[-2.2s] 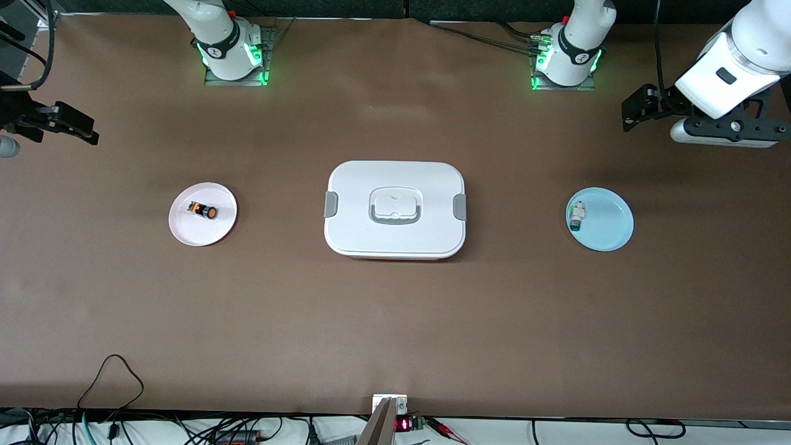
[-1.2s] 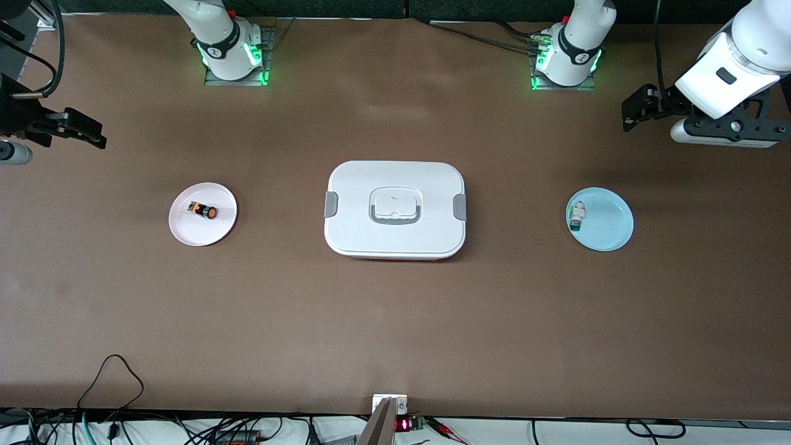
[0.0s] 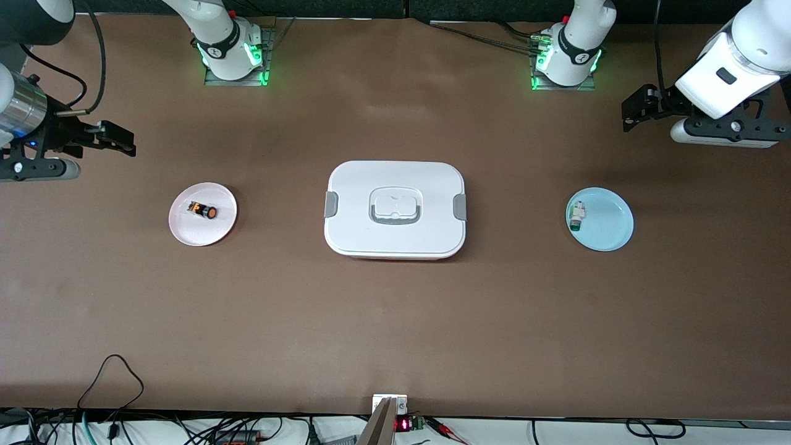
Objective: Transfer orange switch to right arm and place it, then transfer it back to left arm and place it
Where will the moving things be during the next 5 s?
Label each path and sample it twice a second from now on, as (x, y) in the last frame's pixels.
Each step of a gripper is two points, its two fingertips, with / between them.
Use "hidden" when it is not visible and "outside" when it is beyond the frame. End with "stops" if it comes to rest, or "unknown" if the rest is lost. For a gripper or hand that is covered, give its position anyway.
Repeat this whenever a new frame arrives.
robot's right gripper: (83, 153)/(131, 151) (84, 157)/(131, 156) (91, 160)/(137, 159) (117, 179)/(160, 178) (136, 193)/(176, 191) (157, 196)/(191, 197) (170, 194)/(202, 195) (178, 202)/(209, 203) (177, 205)/(207, 208) (176, 208)/(205, 211) (175, 212)/(205, 215)

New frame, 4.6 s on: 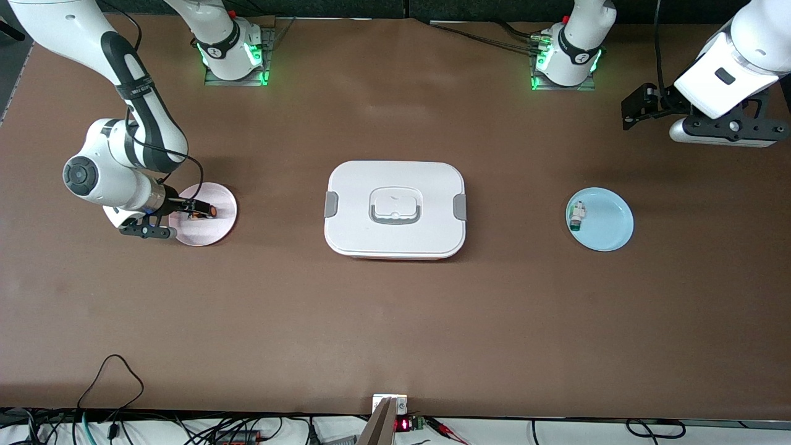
orange and black switch: (203, 210) (203, 210) (203, 210) (203, 210) (203, 210) (203, 210) (203, 210) (200, 207) (195, 200) (189, 193) (207, 181)
robot's right gripper: (176, 208)/(206, 211) (175, 213)/(205, 215) (184, 213)/(214, 212) (184, 213)/(214, 212) (186, 214)/(216, 210) (187, 214)/(217, 210) (190, 214)/(217, 209) (195, 213)/(217, 208) (177, 214)/(201, 205) (178, 204)/(205, 190) (176, 195)/(203, 176)

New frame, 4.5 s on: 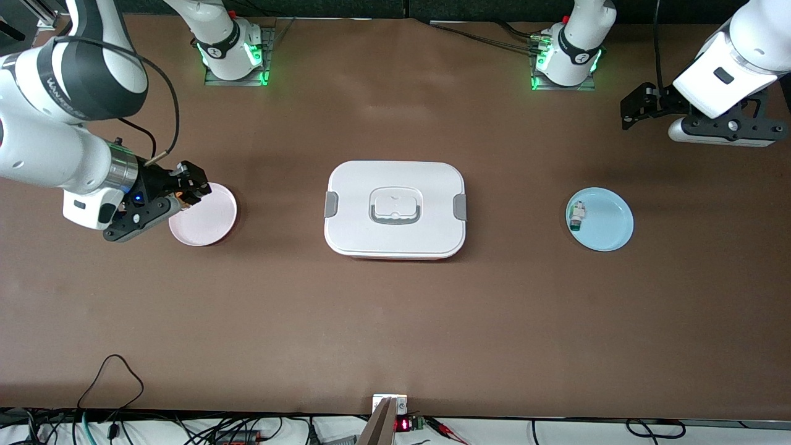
orange and black switch: (189, 193) (208, 181) (227, 169) (249, 157) (286, 171) (317, 173) (369, 168) (397, 168) (407, 169) stops
robot's left gripper: (624, 125)/(677, 129) (624, 125)/(677, 129) (624, 125)/(677, 129) (624, 125)/(677, 129) (624, 125)/(677, 129) (624, 125)/(677, 128) (624, 124)/(676, 128) (578, 103)/(621, 114) (526, 139)/(543, 146) (485, 187)/(484, 182) (443, 176)/(443, 177)
robot's right gripper: (178, 204)/(205, 190) (176, 195)/(203, 175) (205, 186)/(224, 154) (252, 179)/(259, 141) (294, 193)/(294, 155) (327, 197)/(324, 159) (382, 182)/(377, 144) (408, 190)/(406, 151) (418, 188)/(417, 150) (415, 192)/(416, 154) (413, 195)/(415, 157)

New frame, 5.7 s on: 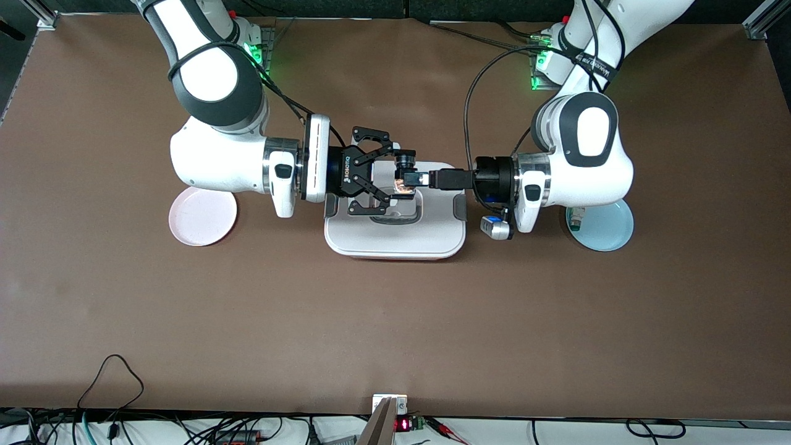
orange and black switch: (405, 174) (405, 174) (405, 174) (404, 174) (404, 174) (402, 174) (402, 174) (405, 178) (429, 163) (508, 158) (552, 157)
robot's left gripper: (403, 179)/(406, 179) (403, 186)/(405, 186) (396, 187)/(398, 187) (396, 187)/(397, 187) (396, 187)/(397, 187) (395, 187)/(396, 187) (393, 186)/(395, 187) (396, 190)/(399, 191) (414, 168)/(421, 173) (494, 152)/(502, 162) (569, 165)/(573, 179)
robot's right gripper: (413, 196)/(414, 157) (413, 196)/(414, 157) (412, 196)/(414, 157) (411, 197)/(413, 157) (411, 197)/(413, 158) (410, 199)/(412, 154) (408, 201)/(410, 150) (389, 213)/(393, 161) (299, 242)/(310, 193) (237, 222)/(256, 186) (189, 193)/(217, 181)

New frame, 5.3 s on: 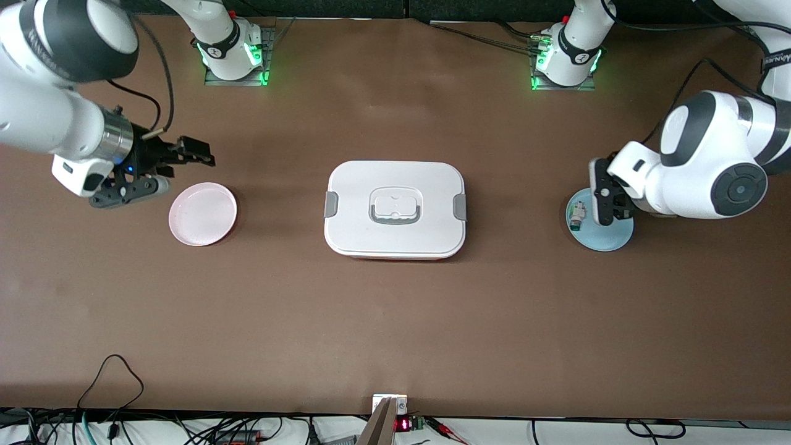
robot's left gripper: (596, 178)/(598, 191) (612, 203)/(612, 215) (602, 214)/(603, 225) (603, 217)/(604, 228) (601, 220)/(602, 231) (602, 213)/(606, 238) (629, 202)/(642, 235) (659, 184)/(688, 217) (670, 154)/(720, 169) (670, 133)/(722, 142) (661, 136)/(713, 146)
robot's right gripper: (172, 173)/(210, 163) (98, 170)/(151, 163) (62, 165)/(112, 170) (45, 173)/(95, 177) (52, 174)/(98, 178) (58, 164)/(103, 169) (52, 158)/(99, 161) (63, 161)/(111, 162) stops

